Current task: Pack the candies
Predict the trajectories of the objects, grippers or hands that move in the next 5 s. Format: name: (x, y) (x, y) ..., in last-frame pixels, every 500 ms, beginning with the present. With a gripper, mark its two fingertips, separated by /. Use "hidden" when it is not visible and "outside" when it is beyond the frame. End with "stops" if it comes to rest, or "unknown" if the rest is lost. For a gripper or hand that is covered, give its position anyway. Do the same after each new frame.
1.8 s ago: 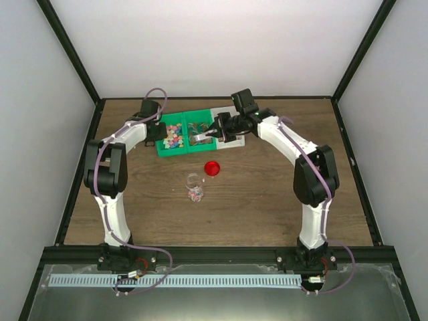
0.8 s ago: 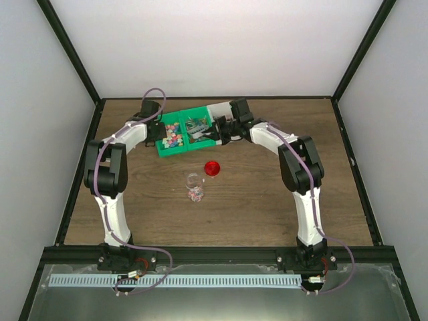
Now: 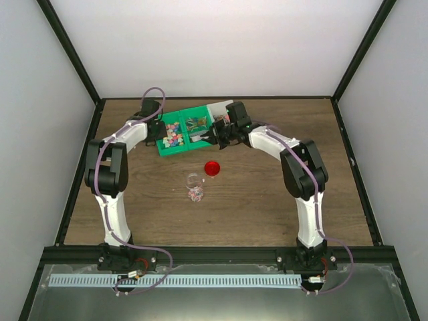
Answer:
white slotted scoop: (199, 137) (197, 131) (199, 130) (200, 130) (203, 132) (204, 133) (206, 133) (208, 129) (210, 127) (211, 131) (212, 137)
robot's right gripper: (201, 137)/(202, 139) (198, 132)/(198, 134) (199, 134)/(200, 136) (203, 137)/(203, 139) (205, 141)/(206, 143) (207, 142)/(208, 143) (210, 144)/(211, 145) (215, 140)/(215, 142) (218, 136)/(218, 137) (220, 139)/(221, 140) (221, 145)/(221, 146)

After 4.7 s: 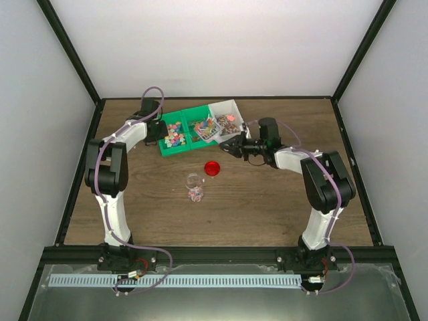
white slotted scoop: (211, 133) (213, 140) (216, 146) (217, 153) (216, 161) (216, 169) (215, 173) (213, 174) (212, 176) (213, 176) (215, 175)
blue lollipop: (209, 124) (210, 131) (212, 137) (212, 144) (212, 153) (212, 161) (211, 166) stops
robot's right gripper: (220, 145)/(221, 146) (222, 144)/(223, 145) (231, 162)/(231, 163) (231, 177)/(232, 178) (232, 189)/(233, 190) (232, 185)/(234, 186) (230, 188)/(232, 188) (229, 191)/(230, 191) (227, 191)/(229, 191) (228, 191)/(230, 191) (231, 190)/(233, 190)

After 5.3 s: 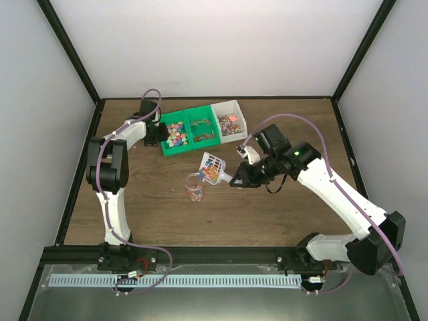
white slotted scoop: (216, 171) (216, 173) (215, 175) (216, 175) (216, 174) (213, 160) (207, 128) (197, 126) (190, 130) (187, 130) (183, 135)
blue lollipop: (209, 164) (192, 163) (184, 166) stops
robot's left gripper: (162, 139)/(166, 137) (161, 139)/(166, 137) (161, 138)/(166, 137) (161, 138)/(166, 137) (161, 138)/(166, 137) (161, 138)/(166, 137) (158, 140)/(167, 136) (153, 129)/(160, 126) (152, 125)/(158, 123) (155, 121)/(159, 120) (157, 120)/(158, 120)
robot's right gripper: (231, 185)/(233, 185) (231, 186)/(233, 186) (231, 189)/(233, 189) (231, 186)/(233, 186) (230, 185)/(232, 185) (227, 181)/(229, 180) (220, 139)/(222, 140) (200, 137)/(201, 139) (193, 133)/(193, 135) (191, 133)/(192, 135) (188, 136)/(189, 138)

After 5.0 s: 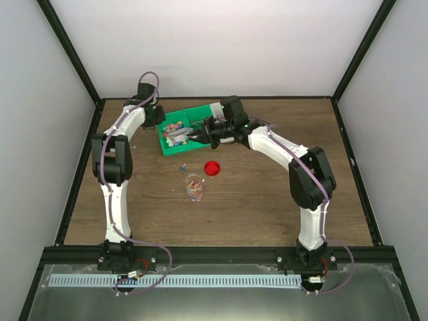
white slotted scoop: (183, 135) (181, 146) (180, 151) (178, 150) (177, 149) (176, 146) (175, 142) (174, 140) (173, 139) (174, 140) (176, 143)
robot's right gripper: (188, 136)/(188, 138) (186, 146)/(186, 148) (185, 152)/(186, 154) (179, 148)/(179, 150) (177, 149)/(178, 151) (176, 151)/(177, 153) (174, 146)/(174, 148) (174, 149)/(175, 151) (172, 145)/(173, 147) (172, 147)/(173, 149) (178, 152)/(178, 154)

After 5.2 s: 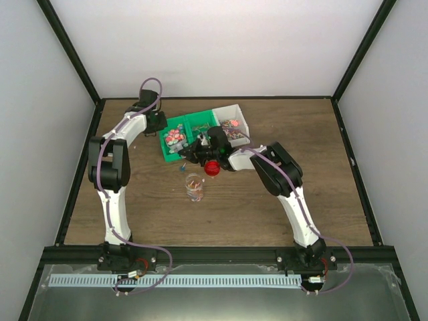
white slotted scoop: (177, 144) (179, 145) (180, 145) (180, 142) (183, 138) (186, 139) (188, 141) (193, 140) (199, 140) (208, 152) (216, 167)
robot's right gripper: (179, 153)/(179, 154) (179, 151)/(180, 152) (181, 153)/(182, 155) (185, 154)/(186, 155) (189, 151)/(190, 152) (192, 153)/(193, 153) (195, 151)/(196, 151) (197, 155)/(198, 157) (212, 156)/(212, 157) (223, 168)/(223, 169) (231, 186)/(231, 187)

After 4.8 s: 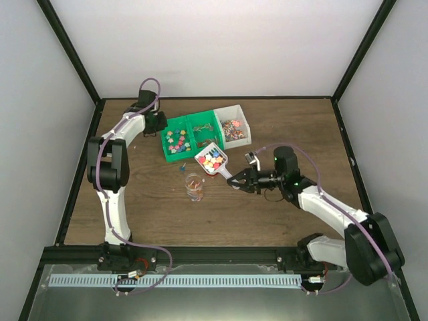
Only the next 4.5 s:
white slotted scoop: (215, 162) (219, 177) (218, 178) (217, 179) (215, 180) (214, 180) (215, 181) (215, 178) stops
robot's right gripper: (228, 181)/(228, 182) (232, 196)/(233, 197) (230, 196)/(231, 197) (230, 198)/(232, 198) (225, 199)/(227, 199) (225, 198)/(226, 198) (226, 197)/(228, 198) (226, 194)/(228, 194) stops

